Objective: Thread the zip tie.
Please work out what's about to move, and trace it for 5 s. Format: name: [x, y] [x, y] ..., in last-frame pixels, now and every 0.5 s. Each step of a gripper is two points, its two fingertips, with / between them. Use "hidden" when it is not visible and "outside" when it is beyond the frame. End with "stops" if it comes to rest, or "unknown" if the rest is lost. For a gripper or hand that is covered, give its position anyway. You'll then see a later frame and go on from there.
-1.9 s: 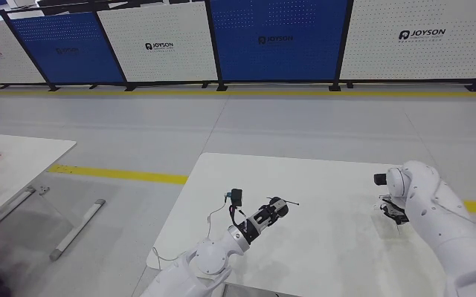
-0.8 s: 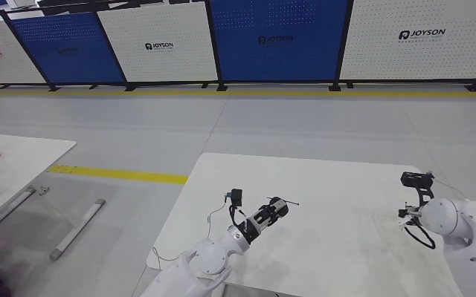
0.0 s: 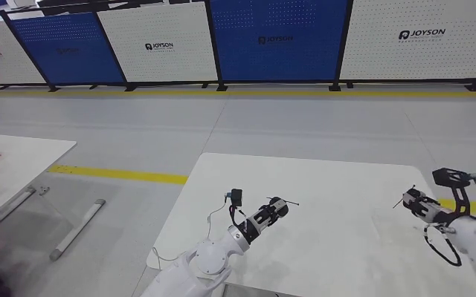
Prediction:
black zip tie: [283, 200] [283, 199] [283, 198] [304, 203] stops
black zip tie: [404, 196] [382, 201] [361, 206] [353, 200] [349, 198] [349, 199] [349, 204] [345, 205] [340, 204] [338, 203] [335, 203]
robot's left gripper: [285, 200]/[285, 200] [285, 200]/[285, 200] [286, 198]/[286, 198] [308, 203]/[308, 203] stops
robot's right gripper: [403, 195]/[403, 195] [373, 199]/[373, 199] [359, 204]/[359, 204] [351, 197]/[351, 197] [347, 195]/[347, 195] [344, 195]/[344, 195] [347, 202]/[347, 202] [339, 202]/[339, 202] [340, 202]/[340, 202] [337, 200]/[337, 200] [334, 201]/[334, 201]

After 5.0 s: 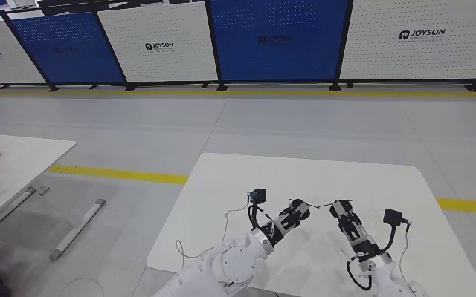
robot's left gripper: [308, 203]/[308, 203] [308, 203]/[308, 203] [308, 203]/[308, 203] [308, 203]/[308, 203] [320, 210]/[321, 210] [316, 205]/[316, 205] [313, 204]/[318, 205] [314, 204]/[316, 204] [313, 205]/[319, 205] [319, 205]/[320, 205] [314, 204]/[322, 205]
robot's right gripper: [334, 201]/[334, 201] [335, 202]/[335, 202] [331, 203]/[332, 203] [326, 205]/[326, 205] [323, 203]/[324, 203] [329, 202]/[329, 202] stops

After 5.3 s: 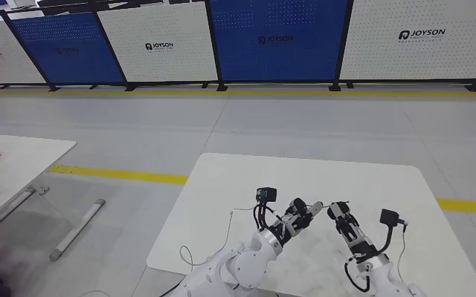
black zip tie: [303, 205] [305, 205] [300, 194] [301, 194] [304, 196] [307, 198] [309, 201] stops
black zip tie: [332, 205] [330, 205] [325, 191] [327, 190] [331, 193] [335, 195] [337, 199] [330, 203] [337, 200] stops
robot's left gripper: [303, 203]/[323, 204] [315, 203]/[316, 203] [304, 188]/[305, 188] [305, 188]/[305, 188] [308, 191]/[308, 191] [313, 195]/[313, 195] [315, 199]/[315, 199] stops
robot's right gripper: [331, 203]/[331, 203] [330, 202]/[330, 202] [329, 204]/[340, 206] [322, 209]/[345, 209] [313, 211]/[340, 208] [311, 207]/[330, 203] [313, 204]/[327, 200] [317, 201]/[318, 201] [316, 203]/[316, 203] [312, 206]/[324, 202] [316, 204]/[321, 203]

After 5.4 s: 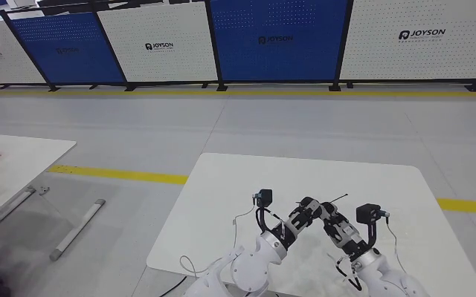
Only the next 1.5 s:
black zip tie: [311, 203] [312, 200] [312, 197] [289, 188]
black zip tie: [333, 200] [324, 203] [319, 199] [295, 190]
robot's left gripper: [318, 200]/[318, 200] [323, 199]/[323, 199] [325, 196]/[325, 196] [295, 180]/[295, 180]
robot's right gripper: [317, 204]/[317, 204] [314, 205]/[315, 205] [314, 205]/[314, 205] [340, 203]/[354, 202]

